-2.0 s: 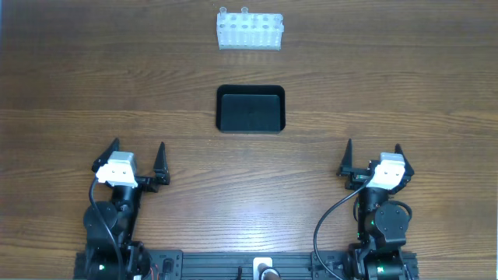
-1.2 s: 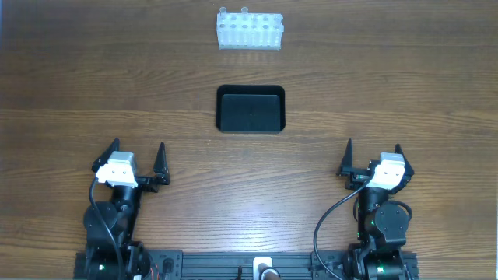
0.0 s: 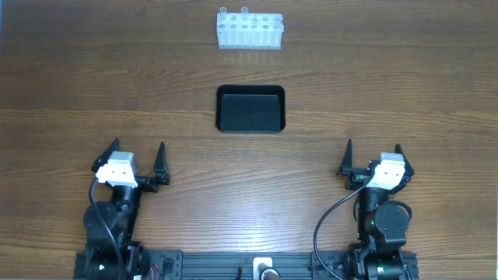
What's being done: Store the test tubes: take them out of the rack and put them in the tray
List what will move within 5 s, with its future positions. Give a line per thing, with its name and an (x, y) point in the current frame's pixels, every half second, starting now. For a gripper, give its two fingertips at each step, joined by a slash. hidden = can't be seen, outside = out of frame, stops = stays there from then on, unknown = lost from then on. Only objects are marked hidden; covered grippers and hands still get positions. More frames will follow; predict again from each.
robot's left gripper: (120, 139)/(161, 143) (120, 139)/(161, 143) (120, 139)/(161, 143) (120, 139)/(161, 143) (111, 124)/(156, 128) (139, 33)/(183, 40) (188, 3)/(224, 8) outside/(237, 1) (208, 0)/(240, 5) (213, 4)/(233, 6) (218, 5)/(229, 7)

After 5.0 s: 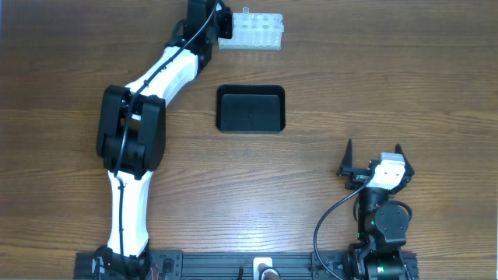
clear test tube: hidden hidden hidden hidden hidden (230, 97) (228, 106) (228, 110) (229, 112) stops
robot's left gripper: (218, 5)/(229, 7) (222, 6)/(226, 6) (222, 6)/(226, 6) outside (219, 35)/(224, 35) (230, 76)/(234, 76) (226, 87)/(230, 87) (224, 89)/(229, 89) (224, 71)/(234, 70) outside (226, 1)/(251, 6)

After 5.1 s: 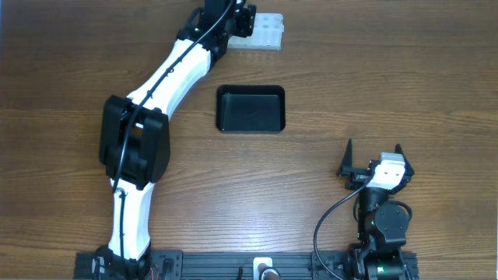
robot's left gripper: (226, 2)/(251, 7) (224, 3)/(250, 8) (226, 4)/(251, 9) (229, 4)/(253, 9) (235, 5)/(251, 9) (243, 6)/(249, 8) (245, 7)/(249, 8) outside outside (233, 76)/(238, 75) (237, 85)/(241, 85)

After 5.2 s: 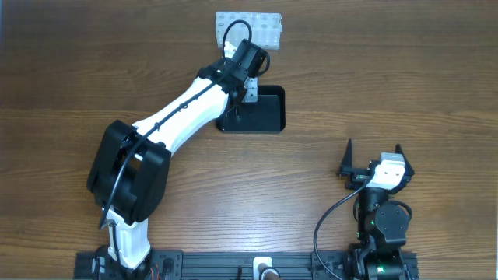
clear test tube: (238, 103) (237, 110) (237, 117) (241, 116) stops
robot's left gripper: (237, 86)/(241, 86) (236, 92)/(240, 92) (235, 100)/(241, 100) (212, 49)/(245, 46) outside (96, 60)/(149, 66) (106, 121)/(154, 126) (119, 138)/(161, 143) stops

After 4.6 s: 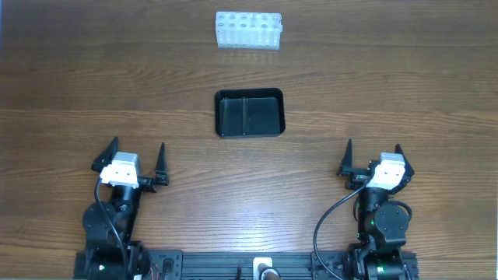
robot's right gripper: (352, 141)/(396, 145) (352, 141)/(396, 145) (338, 120)/(381, 119) (270, 63)/(306, 50) (230, 38)/(264, 31) (230, 18)/(264, 16) (241, 20)/(262, 18) (249, 19)/(257, 18) (252, 18)/(255, 18) (252, 17)/(254, 17) outside

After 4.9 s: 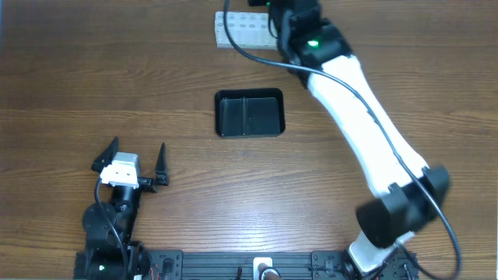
clear test tube: (244, 116) (244, 116) (244, 116) (244, 116) (244, 116) (235, 115) stops
clear test tube: hidden (251, 70) (251, 96) (253, 111) (248, 110) (247, 114) (241, 115) stops
robot's right gripper: outside (251, 45)/(253, 45) (248, 81)/(250, 80) (250, 91)/(252, 91) (247, 90)/(248, 90) (243, 99)/(245, 99) (238, 99)/(250, 99) (229, 72)/(262, 66) (256, 11)/(294, 7) (259, 20)/(291, 19) (271, 19)/(283, 19)

